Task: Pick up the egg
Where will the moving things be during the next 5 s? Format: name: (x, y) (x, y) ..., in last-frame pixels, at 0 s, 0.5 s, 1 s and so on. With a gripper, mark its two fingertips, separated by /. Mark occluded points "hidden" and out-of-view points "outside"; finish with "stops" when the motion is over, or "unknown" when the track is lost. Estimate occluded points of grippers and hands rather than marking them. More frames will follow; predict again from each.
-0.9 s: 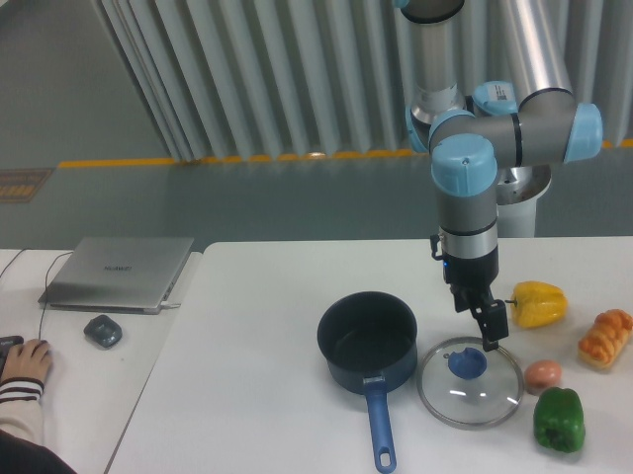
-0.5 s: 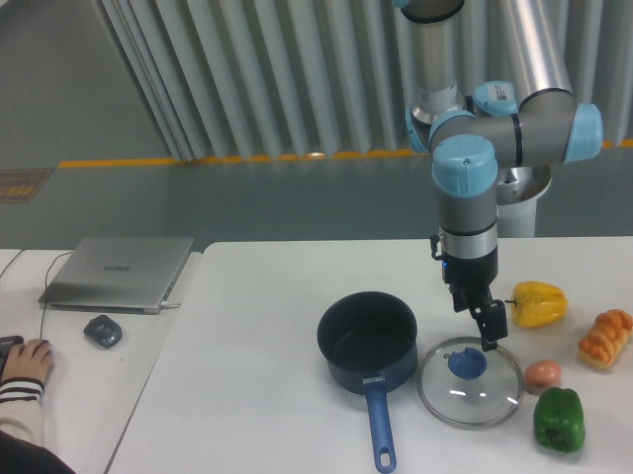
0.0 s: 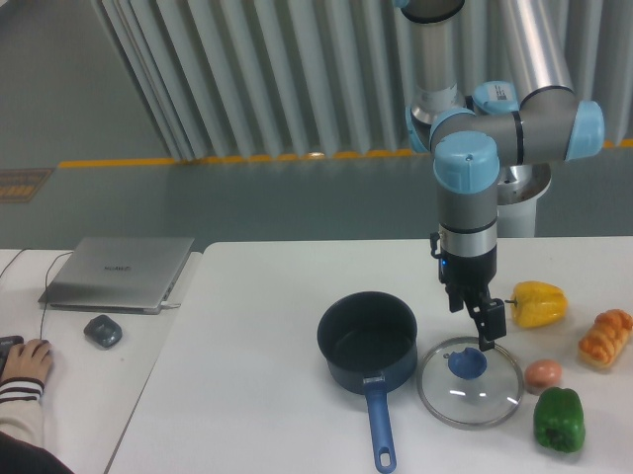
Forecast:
robot gripper: (487, 348)/(455, 310) (489, 348)/(456, 311) (507, 353)/(471, 315) (535, 376)/(504, 333) (564, 381)/(532, 337) (568, 381)/(537, 337) (567, 387)/(535, 342) (562, 391)/(530, 349) (558, 391)/(531, 354) (554, 389)/(533, 358) (550, 387)/(535, 362)

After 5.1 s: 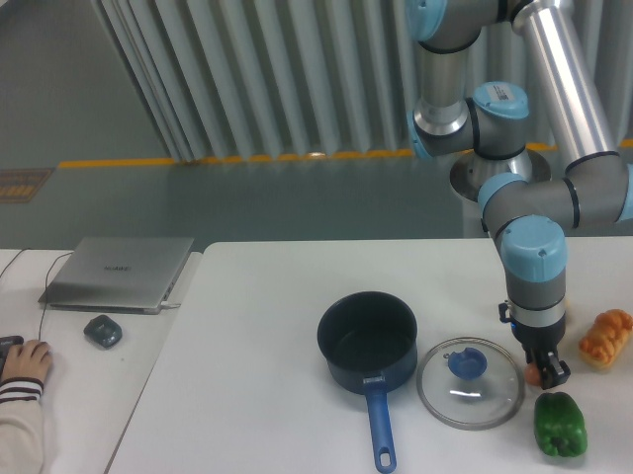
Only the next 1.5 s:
brown egg: (542, 374) (536, 367) (530, 360) (527, 356)
robot gripper: (549, 386)/(535, 363) (544, 380)/(529, 357) (538, 373)/(523, 350) (535, 369)/(520, 347)

